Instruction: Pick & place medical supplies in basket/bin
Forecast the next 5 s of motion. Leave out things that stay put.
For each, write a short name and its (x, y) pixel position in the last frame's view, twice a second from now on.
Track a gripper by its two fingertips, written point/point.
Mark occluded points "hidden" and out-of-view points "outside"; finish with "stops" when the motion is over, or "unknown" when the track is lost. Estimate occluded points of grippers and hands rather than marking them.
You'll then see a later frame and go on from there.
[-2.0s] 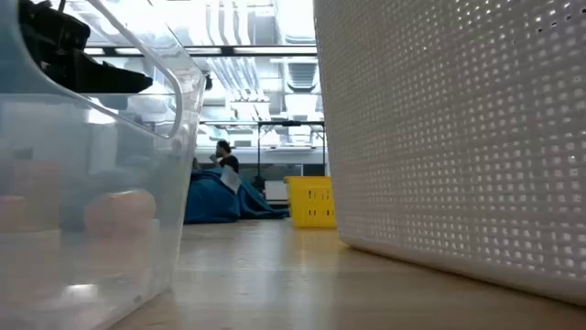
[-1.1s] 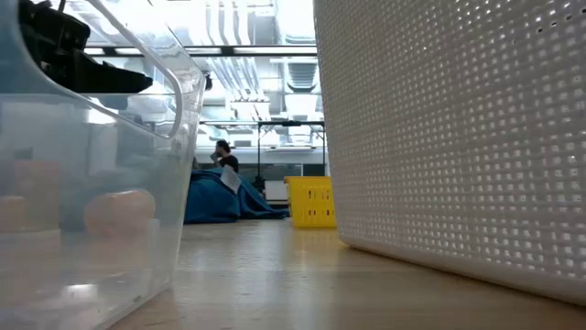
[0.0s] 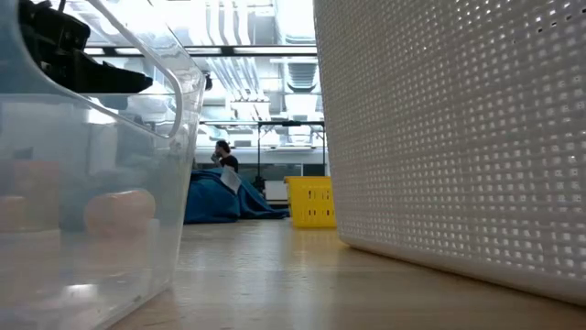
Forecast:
white woven plastic basket: (472, 128) (472, 128) (468, 128) (464, 127) stops
robot's right gripper: (445, 131)/(445, 131) (445, 131)/(445, 131) (445, 131)/(445, 131) (442, 118)/(442, 118) (442, 101)/(442, 101) (443, 93)/(443, 93) (426, 92)/(426, 92) (416, 99)/(416, 99) (404, 99)/(404, 99) (404, 119)/(404, 119) (395, 134)/(411, 141)

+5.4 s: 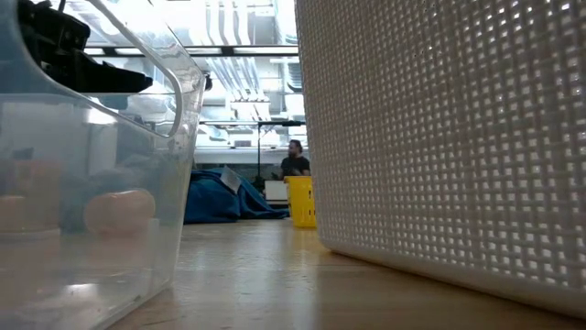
robot's right gripper: (390, 135)/(424, 150) (393, 142)/(427, 155) (384, 125)/(417, 142) (388, 126)/(419, 144) (378, 140)/(404, 155) (398, 166)/(421, 177) (399, 183)/(421, 191) (408, 202)/(430, 208) (410, 210)/(432, 215) (409, 210)/(425, 214) (408, 209)/(421, 213)

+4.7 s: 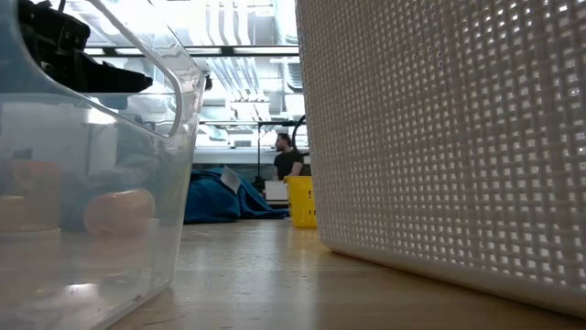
robot's right gripper: (410, 210)/(424, 214) (397, 198)/(410, 203) (393, 181)/(404, 183) (374, 160)/(384, 163) (353, 146)/(364, 152) (316, 128)/(328, 138) (302, 160)/(317, 168) (299, 188)/(315, 193) (294, 192)/(311, 198) (290, 192)/(315, 200) (292, 161)/(315, 170)

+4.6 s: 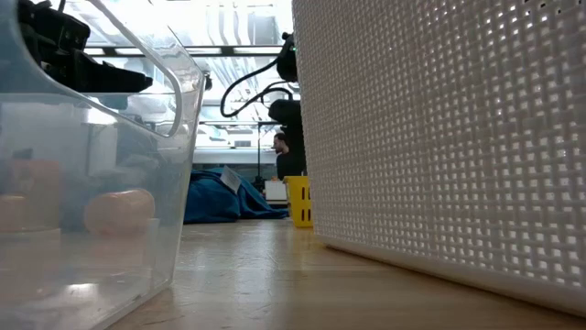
white woven plastic basket: (456, 127) (456, 127) (456, 127) (456, 127) (456, 127) (458, 127) (462, 127) (467, 126) (471, 125) (474, 124) (477, 123)
robot's right gripper: (290, 189)/(314, 198) (293, 157)/(316, 165) (301, 147)/(323, 151) (307, 135)/(328, 142) (306, 170)/(328, 169) (311, 183)/(330, 176) (314, 192)/(331, 183) (321, 197)/(335, 187) (321, 200)/(337, 196) (327, 207)/(341, 204) (323, 217)/(337, 213)

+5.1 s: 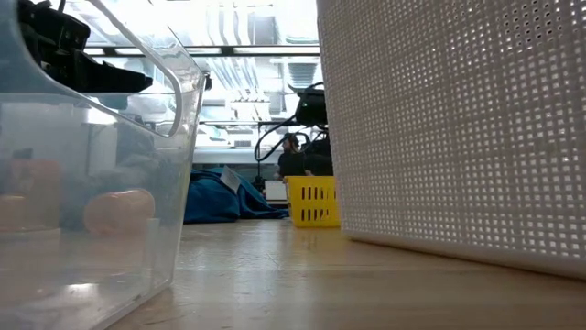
red bandage roll: hidden hidden hidden hidden (308, 156) (309, 148) (316, 134) (321, 132) (322, 141) (323, 149) (319, 170)
robot's right gripper: (323, 217)/(337, 213) (327, 216)/(336, 213) (325, 212)/(333, 210) (322, 196)/(330, 195) (304, 170)/(314, 172) (302, 155)/(314, 158) (305, 136)/(320, 141) (327, 137)/(337, 140) (334, 148)/(335, 149) (328, 162)/(327, 164) (325, 185)/(325, 186)

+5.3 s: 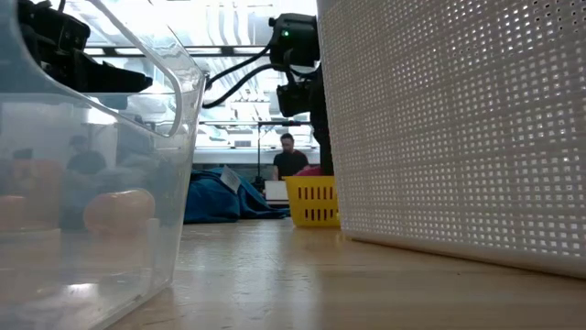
robot's right gripper: (323, 191)/(323, 192) (318, 190)/(321, 192) (317, 185)/(321, 189) (323, 180)/(326, 183) (326, 183)/(327, 184) (316, 134)/(320, 136) (318, 94)/(329, 102) (343, 99)/(350, 104) (389, 90)/(395, 91) (440, 87)/(448, 89) (471, 109)/(484, 114)

